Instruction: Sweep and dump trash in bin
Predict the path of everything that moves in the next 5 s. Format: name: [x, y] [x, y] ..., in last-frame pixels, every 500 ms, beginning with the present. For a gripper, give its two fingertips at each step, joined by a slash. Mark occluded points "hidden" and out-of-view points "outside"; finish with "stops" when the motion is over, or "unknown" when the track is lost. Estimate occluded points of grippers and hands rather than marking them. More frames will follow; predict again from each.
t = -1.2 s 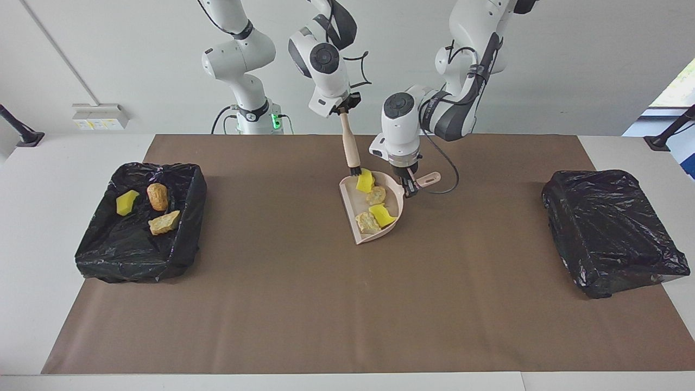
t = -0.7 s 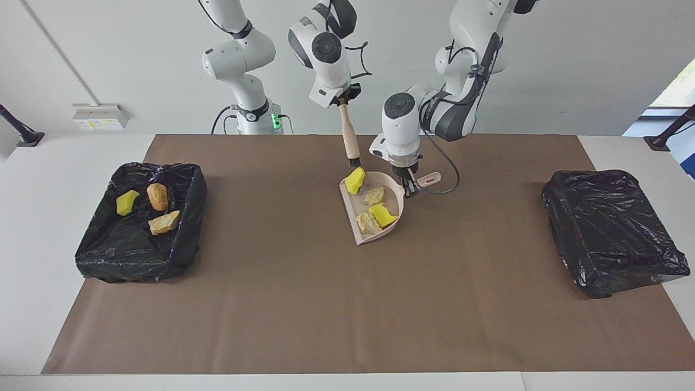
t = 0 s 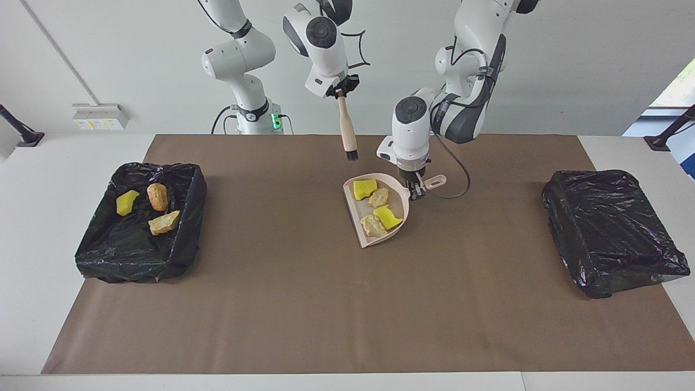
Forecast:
beige hand brush: [346, 124] [329, 130] [350, 144] [364, 155] [361, 163] stops
pale pink dustpan: [381, 206] [436, 199] [524, 198] [620, 195] [659, 204] [669, 209] [671, 199] [675, 180] [600, 204] [520, 229] [449, 242]
chunky yellow sponge piece: [364, 189] [416, 177] [497, 178] [587, 178] [623, 187] [611, 195] [593, 195] [592, 195] hidden [592, 195] [592, 195]
small round bread piece: [378, 198] [432, 189] [519, 189] [614, 185] [648, 193] [627, 204] [599, 210] [596, 211] hidden [596, 211] [596, 211]
long yellow sponge piece: [388, 217] [444, 211] [538, 207] [638, 203] [676, 211] [661, 221] [628, 226] stops
ridged bread piece: [372, 226] [430, 219] [529, 219] [632, 216] [667, 226] [651, 238] [621, 250] stops
robot's left gripper: [410, 193]/[414, 200] [462, 187]/[467, 196] [557, 181]/[566, 189] [661, 172]/[673, 179] outside outside outside outside [633, 173]/[643, 181] [544, 196]/[555, 202] [459, 206]/[470, 210]
robot's right gripper: [336, 96]/[344, 95] [324, 98]/[331, 98] [350, 116]/[357, 116] [356, 127]/[363, 126] [355, 136]/[362, 136] [357, 137]/[364, 136] [356, 137]/[363, 137] [350, 138]/[367, 137] [343, 150]/[369, 148] [312, 173]/[341, 173] [257, 183]/[289, 187]

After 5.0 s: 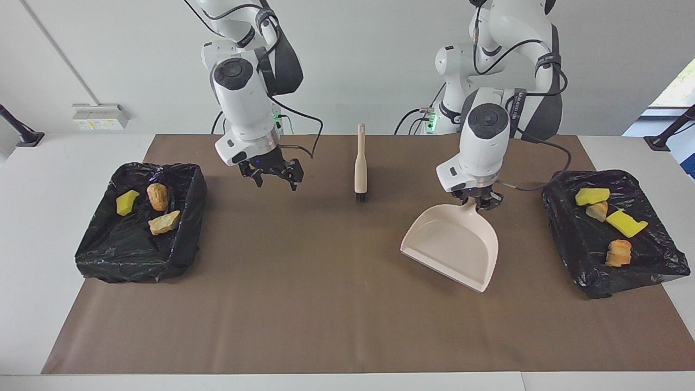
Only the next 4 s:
pale pink dustpan: [454, 241] [398, 246] [360, 257] stops
robot's left gripper: [465, 206]/[476, 210] [399, 211]/[410, 213] [355, 226]/[365, 226] [354, 231]/[366, 231] [361, 225]/[392, 224] [412, 191]/[446, 188] [487, 154]/[524, 154] [528, 123]/[567, 126] [537, 122]/[576, 126]
robot's right gripper: [261, 184]/[292, 188] [216, 157]/[252, 161] [139, 116]/[178, 119] [144, 117]/[182, 119] [147, 115]/[185, 117] [150, 115]/[189, 117] [150, 115]/[188, 117] [148, 116]/[187, 118] [144, 116]/[183, 119]

